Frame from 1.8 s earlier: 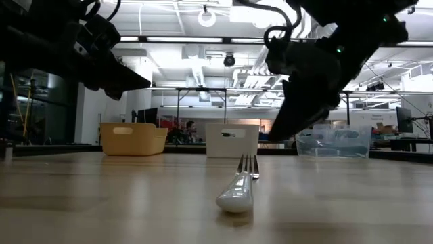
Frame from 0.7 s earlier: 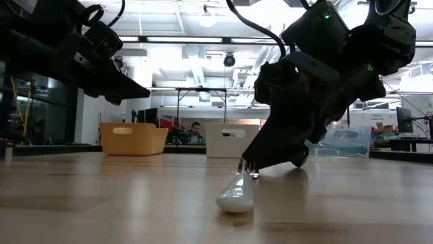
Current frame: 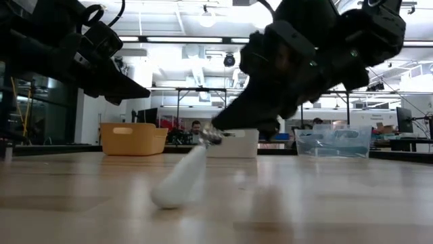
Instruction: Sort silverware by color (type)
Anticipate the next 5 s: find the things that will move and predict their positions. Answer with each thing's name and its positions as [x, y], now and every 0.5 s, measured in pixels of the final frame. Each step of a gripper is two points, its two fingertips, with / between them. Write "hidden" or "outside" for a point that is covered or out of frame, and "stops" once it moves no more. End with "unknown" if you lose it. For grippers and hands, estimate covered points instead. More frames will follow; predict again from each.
white-handled fork: [185, 171] [179, 113] [168, 83] [169, 83] [170, 83] [172, 81] [169, 83] [160, 89] [152, 97] [146, 110] [143, 118]
robot's left gripper: [148, 94]/[148, 94] [149, 95]/[147, 92] [155, 96]/[150, 88] [178, 96]/[171, 87] [178, 88]/[169, 76] [189, 84]/[181, 71] [186, 84]/[185, 82] [182, 94]/[181, 93] [160, 97]/[160, 97] [147, 98]/[148, 98] [141, 125]/[142, 125]
robot's right gripper: [215, 127]/[215, 128] [207, 68]/[207, 68] [194, 37]/[194, 38] [196, 41]/[196, 41] [197, 38]/[197, 38] [193, 29]/[193, 29] [194, 31]/[195, 32] [201, 16]/[205, 20] [238, 14]/[238, 14] [262, 48]/[262, 48] [266, 48]/[266, 48]

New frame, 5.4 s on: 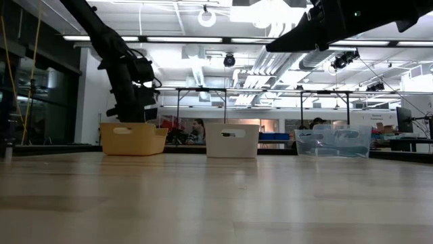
robot's left gripper: [137, 133]/[139, 133] [144, 122]/[147, 122] [156, 93]/[157, 93] [141, 68]/[140, 68] [126, 60]/[126, 60] [126, 60]/[126, 60] [115, 55]/[115, 55] [115, 61]/[115, 61] [118, 68]/[118, 68] [120, 73]/[120, 73] [120, 74]/[120, 74]
robot's right gripper: [266, 48]/[266, 48] [266, 54]/[266, 54] [290, 65]/[290, 65] [311, 66]/[311, 66] [317, 68]/[317, 68] [317, 66]/[317, 66] [325, 62]/[325, 62] [328, 72]/[328, 72] [328, 77]/[328, 77] stops

